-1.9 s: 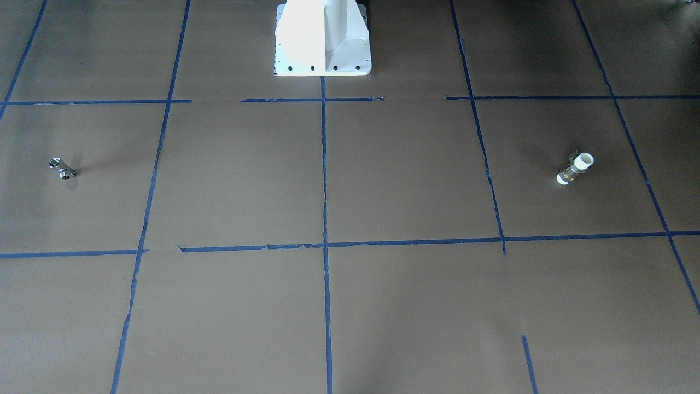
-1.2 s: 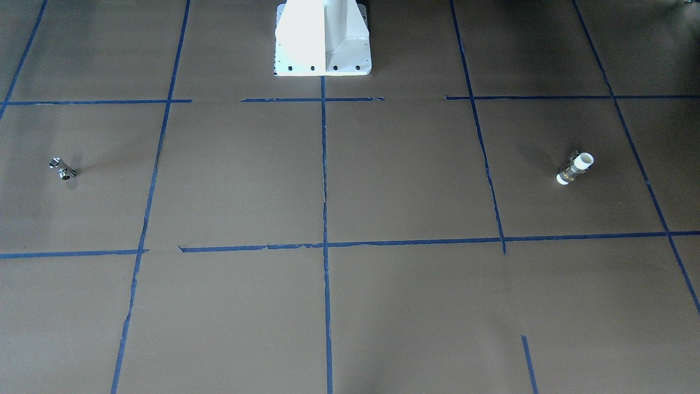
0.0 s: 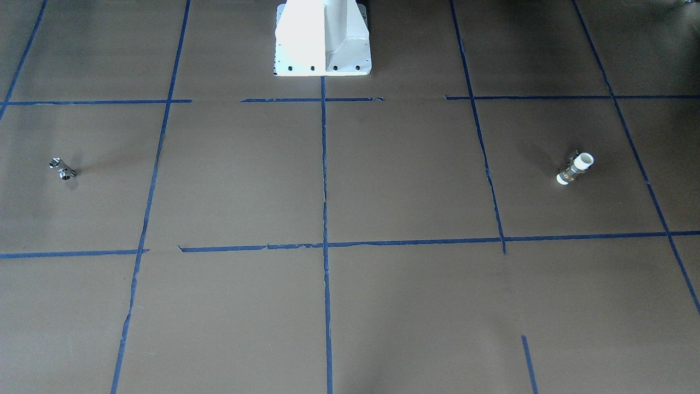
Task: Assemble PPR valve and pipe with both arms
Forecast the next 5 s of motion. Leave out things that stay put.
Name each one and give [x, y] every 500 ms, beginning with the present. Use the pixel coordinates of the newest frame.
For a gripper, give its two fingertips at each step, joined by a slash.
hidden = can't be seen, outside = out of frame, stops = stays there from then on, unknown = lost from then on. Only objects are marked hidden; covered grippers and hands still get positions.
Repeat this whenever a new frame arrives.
white PPR valve with brass body: [575, 169] [575, 169] [575, 169] [575, 169] [575, 169] [575, 169] [574, 169] [573, 169] [538, 169] [465, 169] [393, 169]
robot's left gripper: outside [697, 131]/[656, 127] [640, 133]/[601, 130] [622, 148]/[584, 147] [604, 155]/[567, 154] [599, 158]/[564, 157] [594, 159]/[566, 159] [586, 160]/[572, 160] [574, 161]/[560, 160] [487, 149]/[472, 148] [391, 143]/[376, 142]

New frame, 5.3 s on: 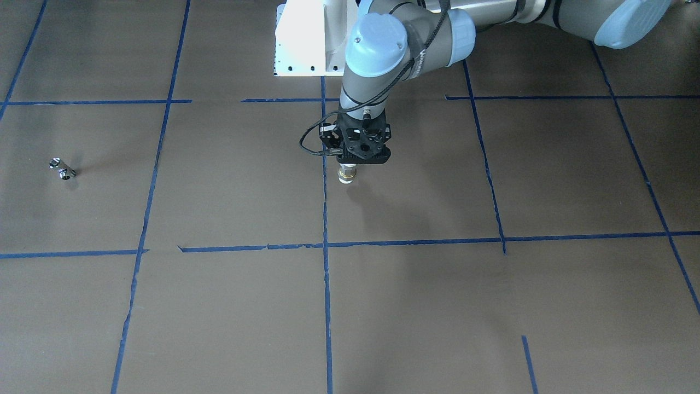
white PPR valve with brass body: [348, 169] [341, 168] [334, 167] [327, 166] stops
robot's left gripper: [357, 155]/[342, 155] [335, 158]/[320, 158] [332, 156]/[317, 156] [334, 156]/[319, 156] [338, 154]/[305, 154] [333, 151]/[293, 150] [355, 147]/[315, 146] [380, 145]/[339, 143] [387, 143]/[347, 142] stops
robot's right gripper: outside outside outside outside outside outside [1, 145]/outside [57, 152]/[19, 159] [79, 155]/[42, 161] [78, 160]/[48, 165] [75, 163]/[54, 166]

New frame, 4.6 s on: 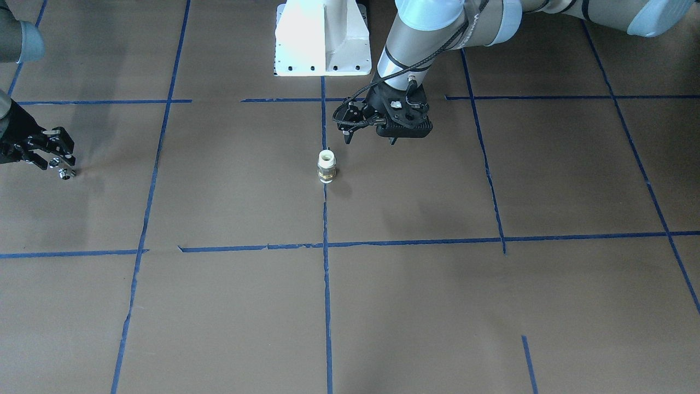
small chrome pipe fitting: [62, 169] [63, 169] [63, 169] [72, 168] [97, 167] [172, 167] [244, 165] [300, 157] [334, 154] [342, 156] [332, 150]
robot's left gripper: [387, 143]/[347, 142] [387, 142]/[347, 141] [387, 142]/[346, 140] [387, 140]/[346, 139] [408, 137]/[368, 136] [446, 139]/[407, 139] [486, 143]/[446, 142] [512, 145]/[472, 144] [521, 144]/[482, 143] stops
robot's right gripper: [77, 161]/[49, 166] [73, 164]/[57, 166] [72, 164]/[59, 166] [72, 163]/[60, 166] [99, 164]/[86, 166] [173, 171]/[161, 172] [268, 154]/[255, 154] [333, 148]/[319, 146] [355, 157]/[341, 154] [345, 149]/[332, 145] [338, 148]/[325, 143]

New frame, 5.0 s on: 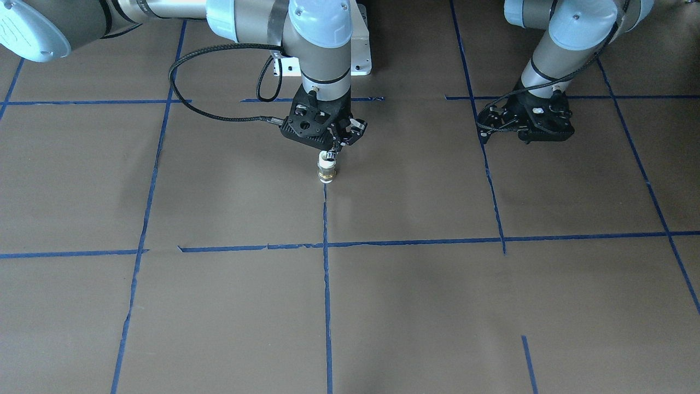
robot's left gripper: [522, 142]/[483, 142] [522, 142]/[483, 142] [521, 142]/[482, 142] [521, 142]/[482, 142] [521, 142]/[482, 142] [521, 142]/[482, 142] [521, 141]/[482, 141] [521, 140]/[482, 140] [524, 140]/[485, 140] [552, 144]/[511, 141] [616, 151]/[574, 143]
robot's right gripper: [338, 148]/[325, 143] [335, 148]/[322, 144] [334, 148]/[322, 143] [333, 148]/[320, 143] [333, 147]/[320, 142] [332, 147]/[320, 143] [332, 148]/[318, 143] [341, 148]/[310, 138] [320, 132]/[281, 122] [233, 125]/[191, 120] [138, 136]/[91, 134]

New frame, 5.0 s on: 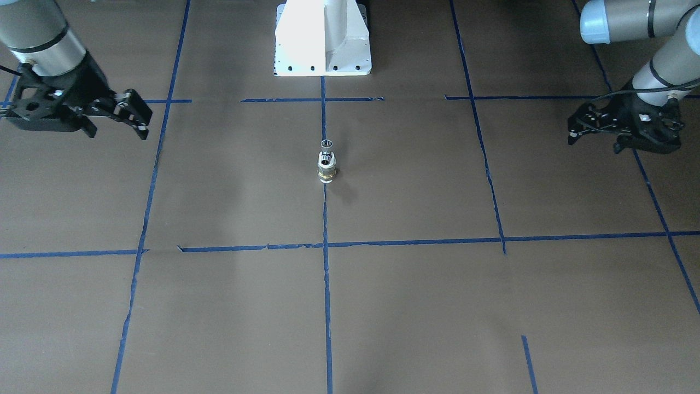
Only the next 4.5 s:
robot's left gripper: [611, 151]/[569, 143] [691, 161]/[648, 149] outside outside outside outside outside outside stops
robot's right gripper: [146, 135]/[99, 133] [35, 144]/outside outside outside outside outside outside outside stops

